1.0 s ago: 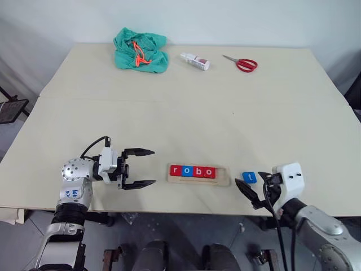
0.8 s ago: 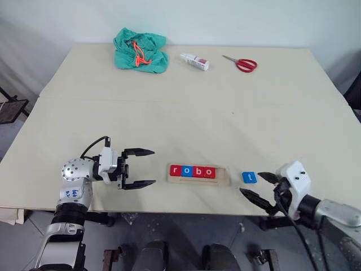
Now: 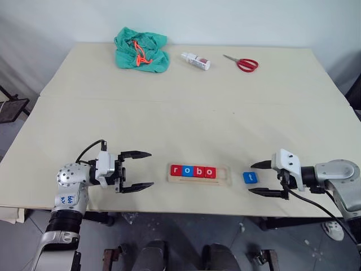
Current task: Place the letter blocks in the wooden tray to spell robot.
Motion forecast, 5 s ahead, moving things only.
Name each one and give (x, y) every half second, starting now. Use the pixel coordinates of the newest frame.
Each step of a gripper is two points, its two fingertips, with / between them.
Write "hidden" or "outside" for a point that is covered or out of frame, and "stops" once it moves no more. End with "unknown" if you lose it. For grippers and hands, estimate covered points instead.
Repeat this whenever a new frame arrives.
blue letter t block: (249, 177) (240, 174) (224, 167) (224, 172) stops
left gripper: (152, 155)/(154, 183) (151, 154)/(154, 183) (152, 153)/(155, 181) (151, 154)/(155, 182) (151, 154)/(155, 181) (152, 151)/(156, 180) (152, 152)/(156, 180) (153, 153)/(157, 181) (153, 153)/(157, 181) (152, 150)/(157, 177) (150, 147)/(156, 174)
right gripper: (250, 167)/(248, 190) (240, 169)/(239, 181) (224, 162)/(222, 174) (224, 167)/(223, 179) (222, 163)/(220, 178) (226, 154)/(222, 172) (223, 161)/(220, 173) (219, 168)/(218, 175) (217, 174)/(217, 177) (230, 171)/(229, 176) (244, 167)/(241, 174)

